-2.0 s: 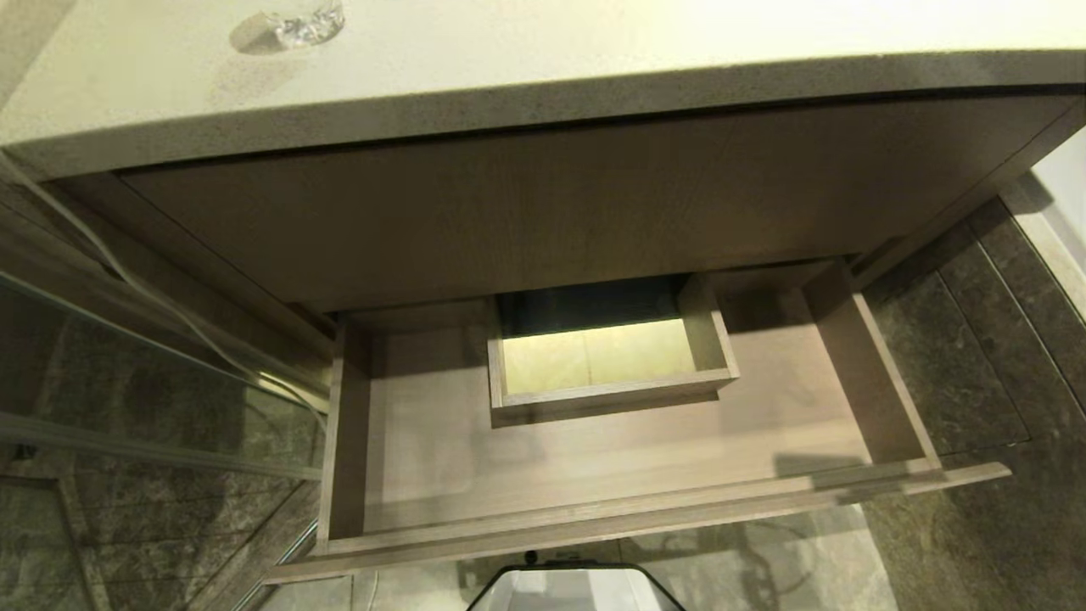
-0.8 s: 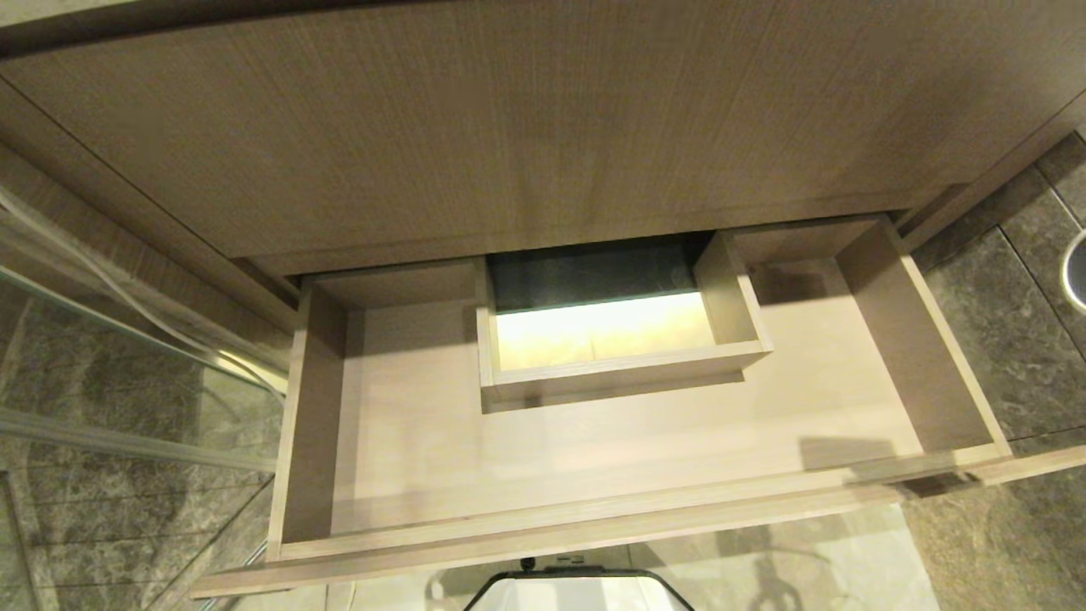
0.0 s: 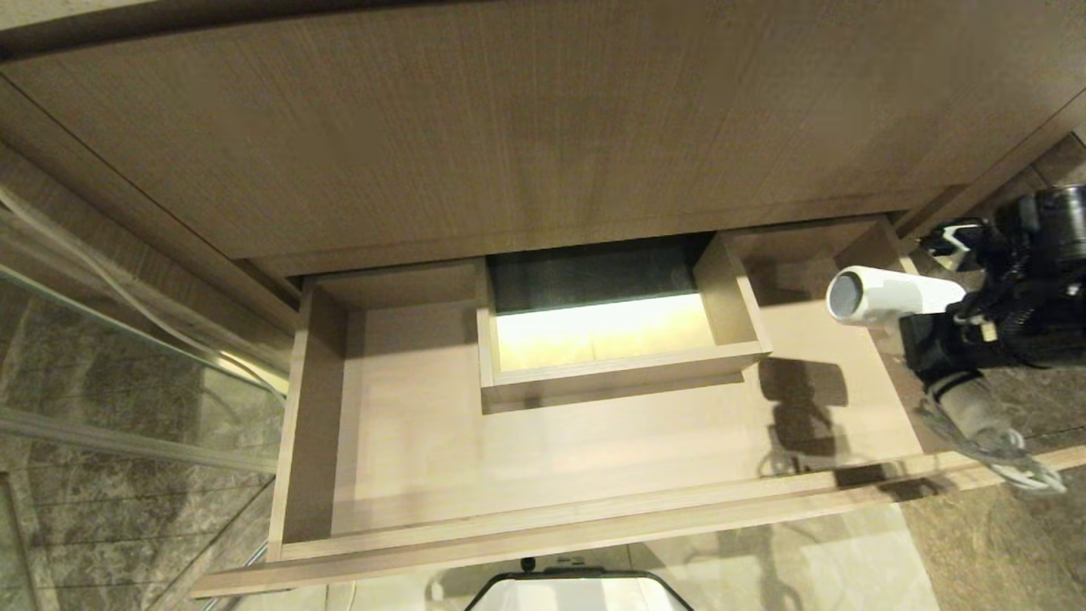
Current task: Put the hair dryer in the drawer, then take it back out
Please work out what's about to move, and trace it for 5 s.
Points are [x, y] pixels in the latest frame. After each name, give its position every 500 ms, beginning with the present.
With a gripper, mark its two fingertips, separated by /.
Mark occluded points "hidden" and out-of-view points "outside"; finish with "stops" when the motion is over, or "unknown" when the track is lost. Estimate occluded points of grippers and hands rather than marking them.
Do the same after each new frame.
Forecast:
white hair dryer: [937, 353] [852, 321] [836, 326] [828, 333] [824, 343] stops
robot's right gripper: [878, 340]/[915, 336] [815, 308]/[845, 305] [808, 320]/[835, 318] [805, 325]/[831, 320] [797, 333]/[832, 327] [808, 319]/[863, 311] [862, 288]/[904, 282] [945, 338]/[947, 337] [1011, 494]/[1014, 494] [1021, 580]/[1024, 579] [977, 547]/[980, 546]

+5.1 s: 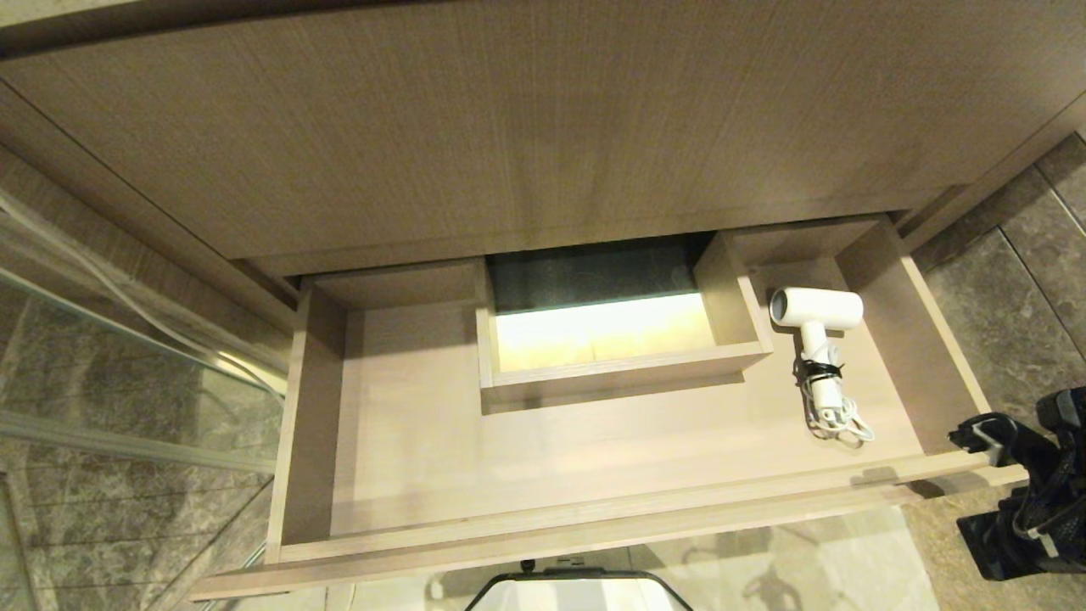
white hair dryer: [821, 348] [808, 318] [796, 289] hidden hidden hidden hidden hidden hidden hidden hidden
wooden drawer: [630, 394] [625, 368] [620, 343] [612, 308] [605, 271] [602, 257] stops
robot's right gripper: [965, 533]/[968, 533] [938, 494]/[941, 494] [912, 402]/[914, 402] [902, 331]/[904, 331] [921, 381]/[923, 381] [977, 415]/[979, 415] outside outside outside outside outside

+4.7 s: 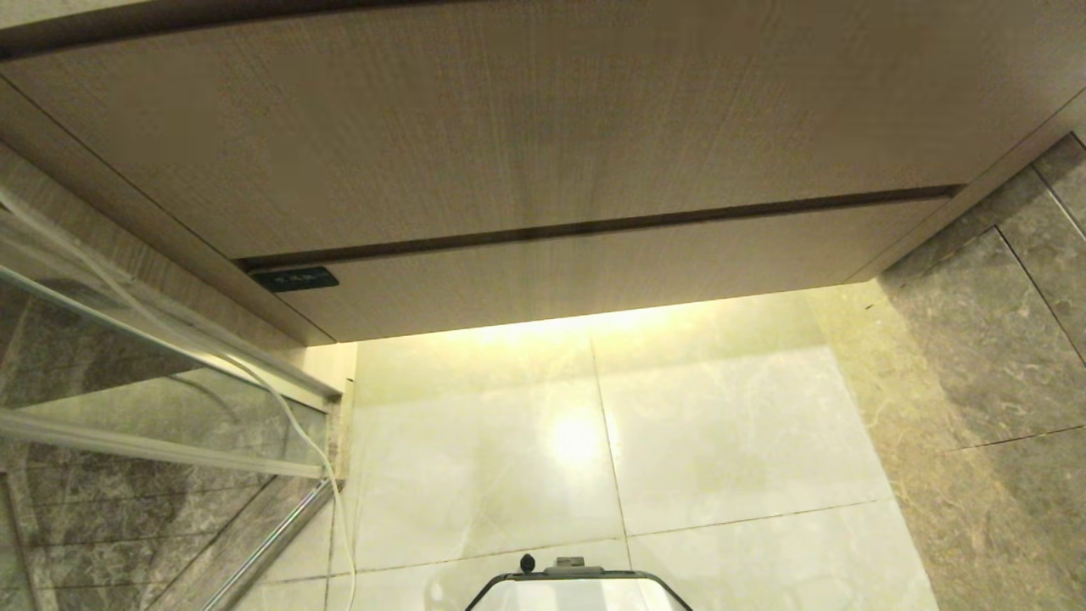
robot's right gripper: outside outside outside outside outside outside outside outside [871, 302]/[872, 301] [768, 366]/[768, 364] [726, 345]/[735, 322]

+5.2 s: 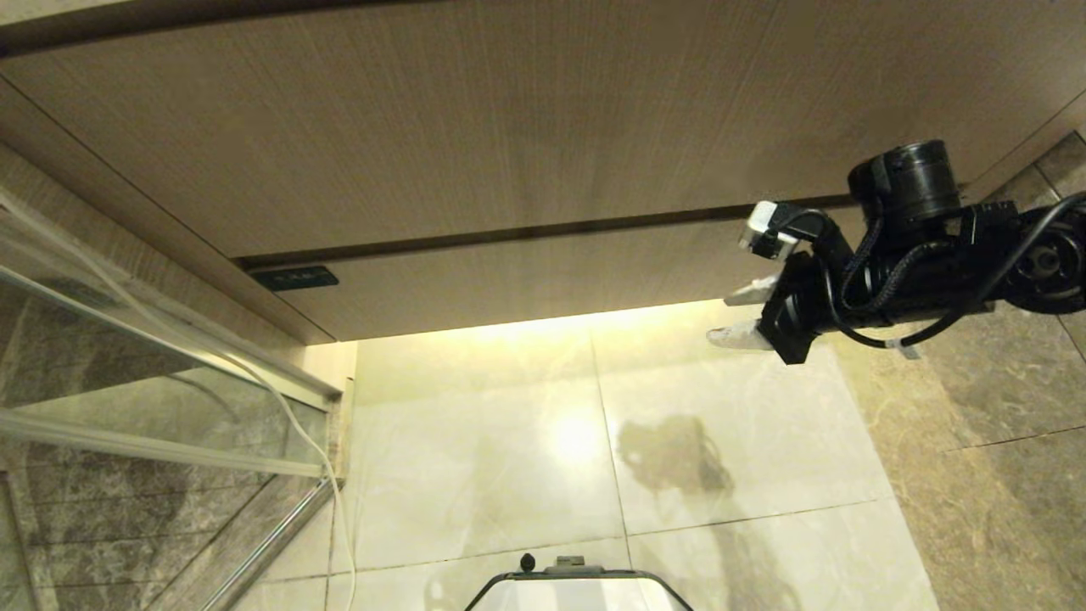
robot's right gripper: [705, 335]/[721, 300] [684, 320]/[702, 258] [670, 301]/[691, 226] [662, 289]/[686, 212] [660, 305]/[675, 227] [660, 306]/[670, 229] [656, 304]/[665, 230] [653, 300]/[664, 229] [661, 296]/[672, 226] [666, 283]/[679, 211] [666, 284]/[680, 216]

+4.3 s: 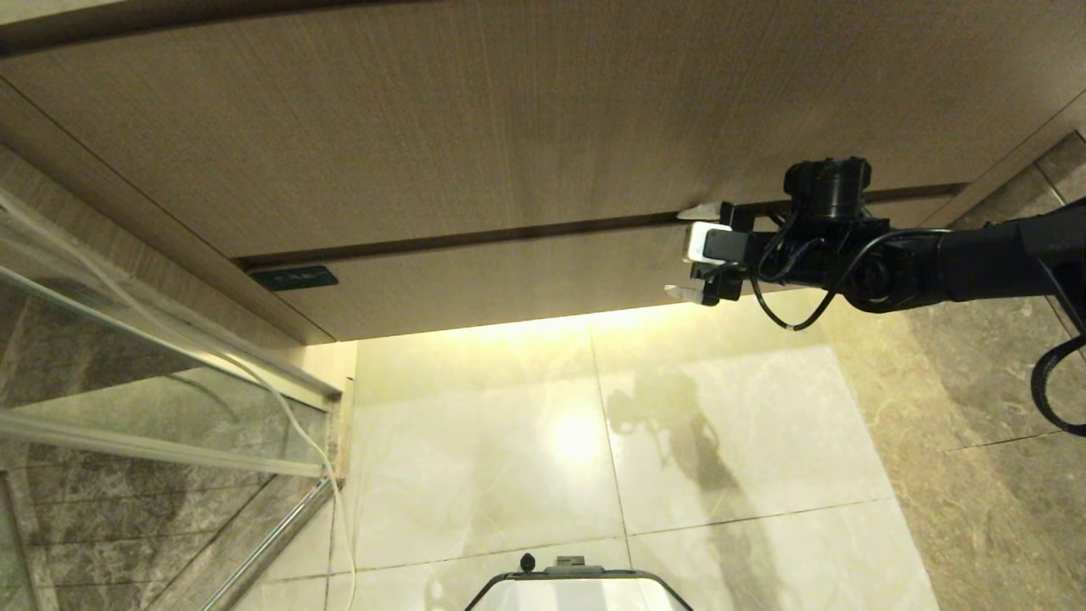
white hair dryer: hidden hidden hidden hidden [786, 273] [786, 274] [792, 282] [800, 300] [808, 318] [815, 333] [816, 335]
wooden drawer: [602, 256] [602, 258] [602, 260] [605, 274] [614, 312] [616, 323] [618, 333] [621, 349] [625, 368] [628, 384] [629, 385]
robot's right gripper: [665, 285]/[677, 213] [665, 282]/[679, 212] [661, 291]/[674, 226] [669, 347]/[679, 284] [689, 381]/[697, 316] [750, 419]/[764, 351] [861, 464]/[898, 397] [931, 402]/[1014, 375] [928, 355]/[982, 350] [910, 328]/[912, 328] [857, 328]/[886, 332]

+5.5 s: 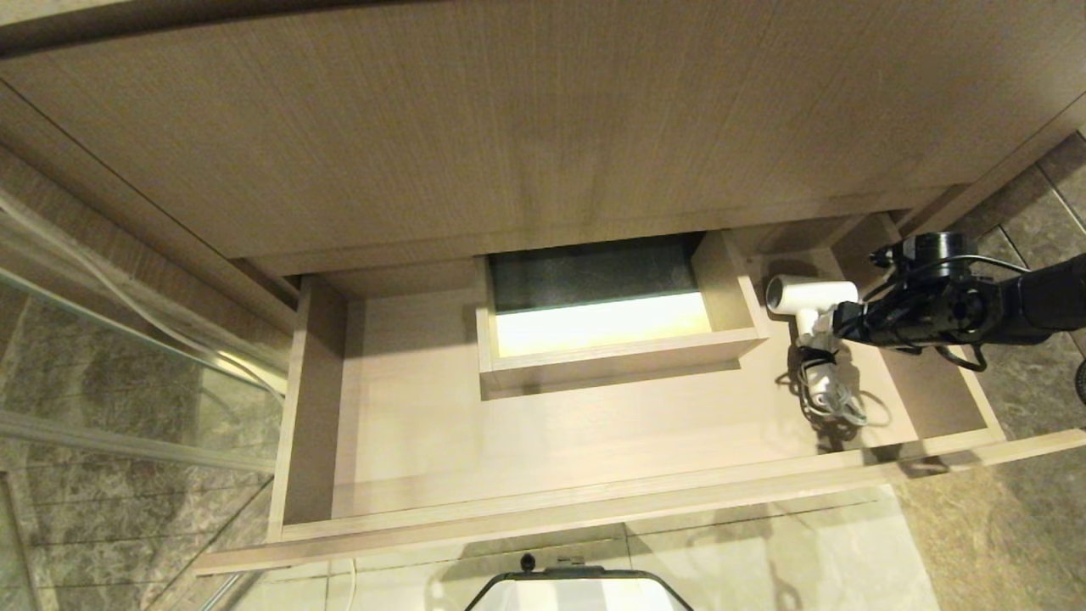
white hair dryer: [818, 336] [818, 337] [819, 337] [820, 336] [831, 326] [847, 313] [874, 314] [949, 298] [1084, 255] hidden hidden
robot's right gripper: [815, 320]/[864, 330] [790, 328]/[844, 340] [784, 327]/[825, 334] [793, 330]/[817, 334] [805, 316]/[830, 320] [815, 302]/[841, 305] [836, 303]/[865, 304] [899, 292]/[935, 290] [1045, 245]/outside outside outside

